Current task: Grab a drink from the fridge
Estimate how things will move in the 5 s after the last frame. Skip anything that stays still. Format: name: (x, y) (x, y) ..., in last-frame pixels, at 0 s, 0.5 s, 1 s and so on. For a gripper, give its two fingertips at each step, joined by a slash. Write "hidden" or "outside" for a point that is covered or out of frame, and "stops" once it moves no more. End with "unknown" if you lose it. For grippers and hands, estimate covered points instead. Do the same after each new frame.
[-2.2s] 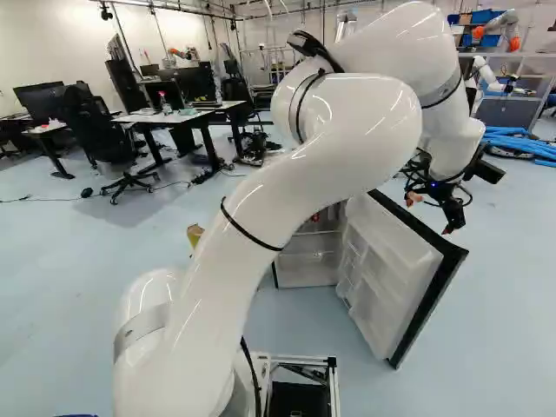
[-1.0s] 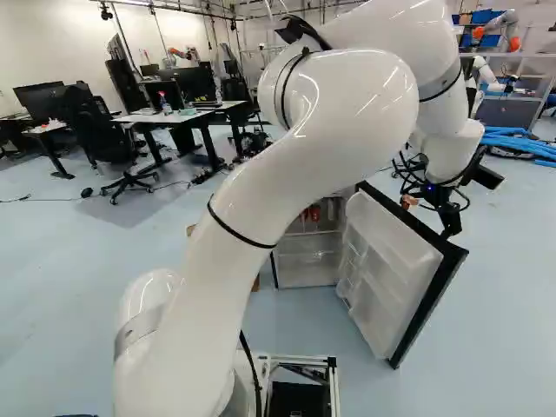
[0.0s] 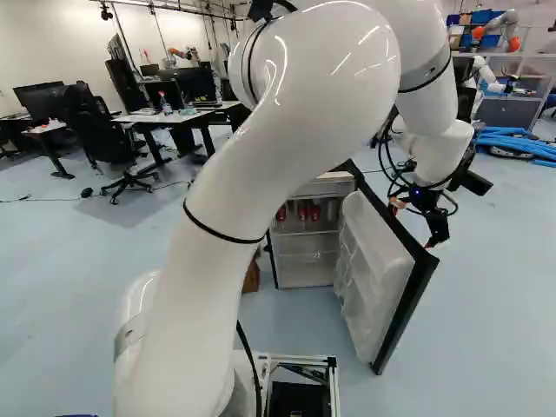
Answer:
black mini fridge door: (381, 272) (364, 272) (347, 271) (332, 268) (324, 263) (320, 260) (318, 257) (317, 255) (316, 253) (314, 250) (312, 247)
robot gripper: (392, 217)/(425, 248) (380, 220)/(413, 252) (368, 224)/(400, 255) (354, 228)/(385, 258) (341, 235)/(376, 262) (328, 241)/(368, 262) (317, 242)/(361, 256) (313, 239)/(357, 245) (308, 235)/(353, 235) (303, 231)/(345, 227) (296, 227)/(337, 220)

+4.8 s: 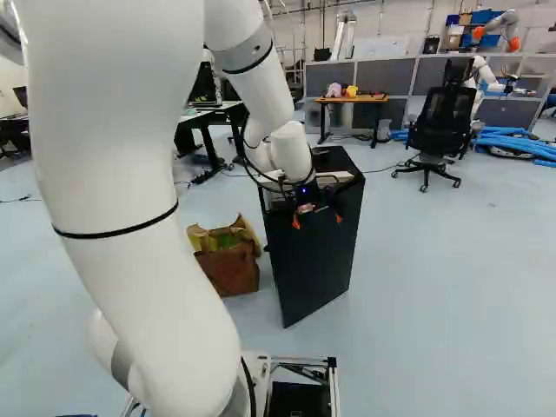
black mini fridge door: (313, 248) (312, 246) (311, 243) (310, 240) (310, 238) stops
robot gripper: (298, 229)/(340, 222) (292, 224)/(332, 217) (288, 220)/(326, 212) (284, 215)/(320, 208) (280, 211)/(315, 206) (276, 207)/(311, 205) (274, 206)/(309, 205) stops

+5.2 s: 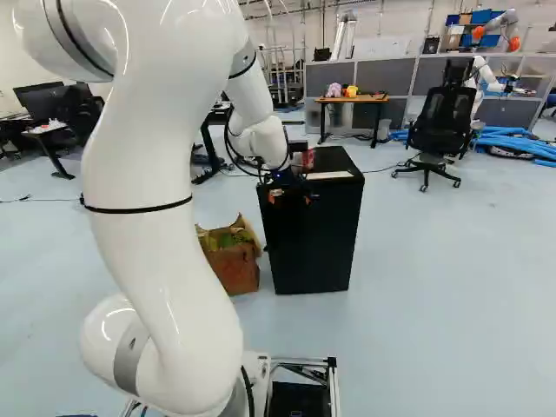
robot gripper: (272, 204)/(308, 204) (273, 199)/(308, 198) (271, 201)/(308, 201) (271, 194)/(309, 196) (276, 180)/(311, 182) (282, 168)/(314, 168) (286, 162)/(317, 163) (291, 158)/(321, 159) (295, 157)/(324, 157) stops

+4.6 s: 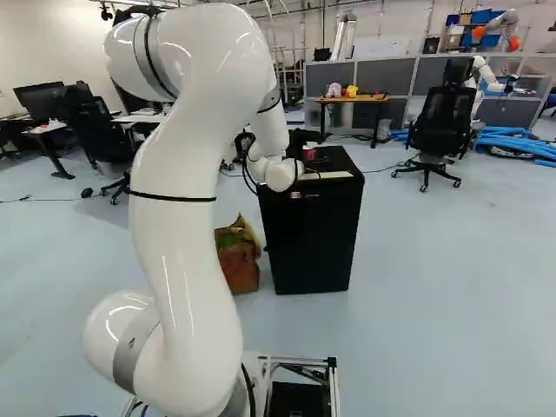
red soda can: (308, 158) (308, 158) (308, 158) (309, 155) (309, 149) (309, 145) (306, 147) (297, 152) (284, 159) (272, 169) (261, 188)
robot gripper: (297, 157)/(328, 158) (298, 156)/(328, 156) (300, 156)/(324, 156) (302, 154)/(318, 153) (302, 149)/(318, 148) (302, 145)/(318, 144) (298, 147)/(314, 146) (289, 152)/(306, 151) (276, 159)/(294, 158) (263, 169)/(283, 168) (251, 187)/(272, 185)

